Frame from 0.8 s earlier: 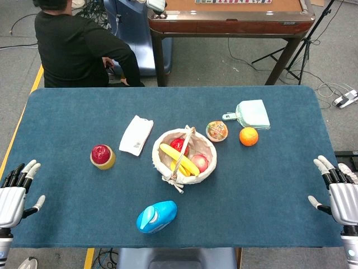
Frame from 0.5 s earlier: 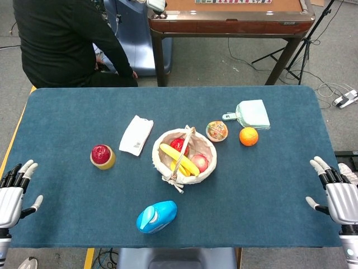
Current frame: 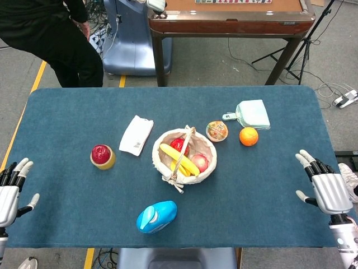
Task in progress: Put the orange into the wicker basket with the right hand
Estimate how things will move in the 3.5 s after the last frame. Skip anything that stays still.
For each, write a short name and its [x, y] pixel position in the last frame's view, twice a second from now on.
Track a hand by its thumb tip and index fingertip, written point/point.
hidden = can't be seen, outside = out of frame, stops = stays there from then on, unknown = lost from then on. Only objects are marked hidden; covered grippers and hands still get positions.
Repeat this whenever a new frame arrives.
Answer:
orange: [248, 136] [248, 136] [248, 136] [248, 136] [246, 135] [235, 137] [217, 148] [200, 151]
left robot hand: [37, 194]/[32, 163] [37, 196]/[31, 163] [33, 197]/[27, 165] [25, 200]/[17, 167] stops
right robot hand: [297, 192]/[296, 155] [282, 169]/[277, 134] [271, 153]/[266, 122] [255, 146]/[251, 122] [249, 144]/[246, 122] [240, 146]/[233, 124] [226, 157]/[215, 131] [226, 160]/[212, 130]

